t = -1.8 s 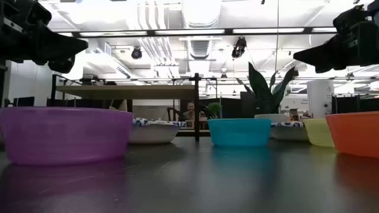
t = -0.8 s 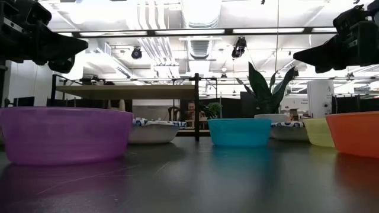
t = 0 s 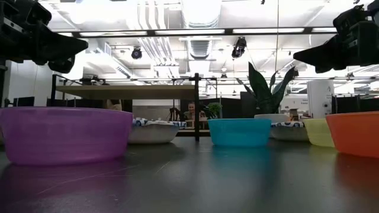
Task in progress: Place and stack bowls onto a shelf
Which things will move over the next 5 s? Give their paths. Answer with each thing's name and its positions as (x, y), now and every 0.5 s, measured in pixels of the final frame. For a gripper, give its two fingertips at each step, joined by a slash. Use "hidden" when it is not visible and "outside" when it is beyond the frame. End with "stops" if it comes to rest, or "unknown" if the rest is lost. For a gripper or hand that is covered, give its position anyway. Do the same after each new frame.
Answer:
left gripper: (88, 43)/(87, 46) (88, 43)/(87, 46) (84, 17)/(84, 20) (78, 1)/(79, 3) (76, 0)/(79, 1) (84, 1)/(87, 2) (93, 2)/(95, 4) (102, 4)/(103, 7) (102, 6)/(103, 9) (102, 9)/(102, 11) (102, 10)/(102, 13)
right gripper: (293, 55)/(294, 58) (293, 55)/(294, 58) (296, 27)/(296, 32) (292, 6)/(290, 11) (270, 0)/(268, 3) (257, 13)/(255, 14) (271, 46)/(270, 46) (285, 79)/(284, 77) (276, 94)/(280, 93) (267, 110)/(275, 108) (265, 123)/(274, 121)

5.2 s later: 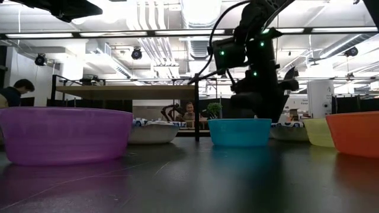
white paper bowl with blue pattern: (291, 131) (290, 129) (289, 116) (273, 90) (241, 66) (224, 42) (188, 24) (173, 37) (165, 59) (155, 78) (159, 78)
left gripper: (102, 11)/(102, 13) (102, 11)/(102, 13) (103, 11)/(103, 13) (103, 11)/(103, 13) (104, 11)/(104, 14) (104, 11)/(104, 14) (104, 11)/(104, 13) (100, 9)/(100, 12) (95, 8)/(95, 11) stops
right gripper: (266, 128)/(275, 125) (270, 129)/(273, 127) (263, 111)/(266, 109) (249, 76)/(252, 75) (227, 44)/(229, 42) (214, 19)/(216, 17) (184, 4)/(186, 2) (169, 23)/(171, 21) (159, 49)/(160, 47) (153, 57)/(156, 58) (162, 50)/(165, 51)

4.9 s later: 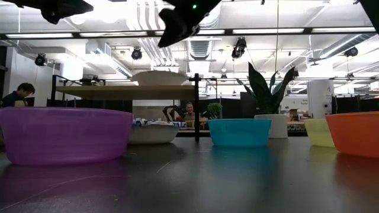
white paper bowl with blue pattern: (40, 134) (40, 134) (40, 134) (40, 134) (40, 134) (40, 134) (40, 134) (40, 134) (40, 134) (40, 134) (47, 107)
left gripper: (93, 7)/(93, 10) (94, 8)/(93, 11) (94, 8)/(93, 11) (94, 8)/(94, 11) (126, 0)/(125, 1) (80, 51)/(86, 55) (59, 91)/(65, 92) (45, 112)/(54, 111) (38, 119)/(47, 120) (34, 132)/(38, 133) (35, 99)/(38, 98)
right gripper: (158, 46)/(160, 47) (179, 66)/(181, 67) (156, 67)/(158, 67) (171, 49)/(173, 50) (209, 39)/(211, 42) (239, 37)/(241, 40) (249, 28)/(250, 31) stops

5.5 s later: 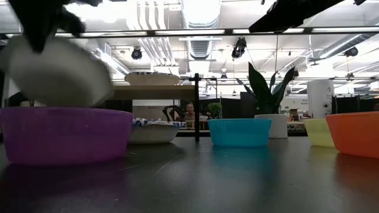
white paper bowl with blue pattern: (152, 79) (152, 79) (152, 79) (152, 79) (152, 79) (152, 79) (152, 79) (142, 80) (116, 79) (112, 78) (112, 78)
white paper bowl with blue pattern: (56, 73) (125, 18) (148, 31) (149, 50) (150, 65) (152, 75) (151, 76) (141, 77) (115, 76) (112, 75) (112, 75)
left gripper: (37, 53)/(40, 51) (104, 6)/(107, 6) (134, 27)/(136, 25) (141, 47)/(142, 45) (144, 62)/(146, 60) (146, 70)/(148, 69) (149, 70)/(151, 69) (134, 77)/(137, 77) (112, 75)/(115, 75) (118, 55)/(120, 55) (122, 8)/(124, 7)
right gripper: (249, 29)/(250, 33) (249, 29)/(250, 33) (249, 29)/(250, 33) (249, 29)/(250, 33) (249, 30)/(250, 33) (249, 30)/(250, 33) (249, 30)/(250, 33) (249, 30)/(250, 34) (249, 31)/(250, 34) (246, 34)/(248, 37) (233, 36)/(234, 41)

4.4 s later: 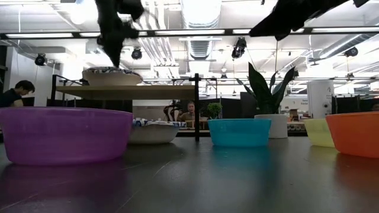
blue plastic bowl: (239, 133) (239, 133) (239, 133) (239, 133) (239, 133) (239, 133) (239, 133) (239, 133) (239, 133) (231, 121) (209, 93)
left gripper: (117, 67)/(118, 67) (124, 7)/(127, 6) (114, 11)/(114, 14) (115, 14)/(115, 17) (116, 17)/(115, 20) (113, 16)/(113, 20) (108, 13)/(108, 17) (105, 12)/(105, 15) stops
right gripper: (249, 33)/(250, 36) (235, 38)/(236, 43) (225, 28)/(226, 33) (224, 39)/(226, 41) (223, 49)/(226, 49) (224, 68)/(227, 67) (225, 93)/(229, 92) (226, 113)/(229, 111) (228, 126)/(232, 123) (228, 122)/(231, 120) (212, 93)/(215, 91)

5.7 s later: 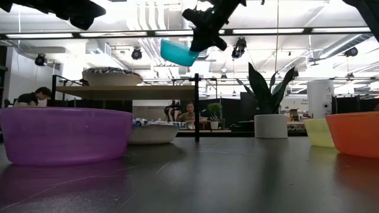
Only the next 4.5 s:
blue plastic bowl: (179, 53) (168, 69) (162, 78) (162, 79) (165, 80) stops
left gripper: (106, 10)/(106, 13) (106, 9)/(106, 13) (107, 8)/(107, 12) (107, 7)/(107, 11) (108, 7)/(108, 11) (109, 11)/(109, 14) (121, 24)/(121, 28) (133, 40)/(131, 44) (85, 54)/(99, 55) (62, 71)/(77, 77)
right gripper: (190, 53)/(192, 50) (178, 70)/(181, 68) (169, 74)/(173, 74) (158, 69)/(161, 69) (157, 73)/(160, 73) (164, 66)/(167, 68) (184, 56)/(187, 59) (213, 45)/(216, 49) (228, 31)/(230, 36) (235, 17)/(237, 22)

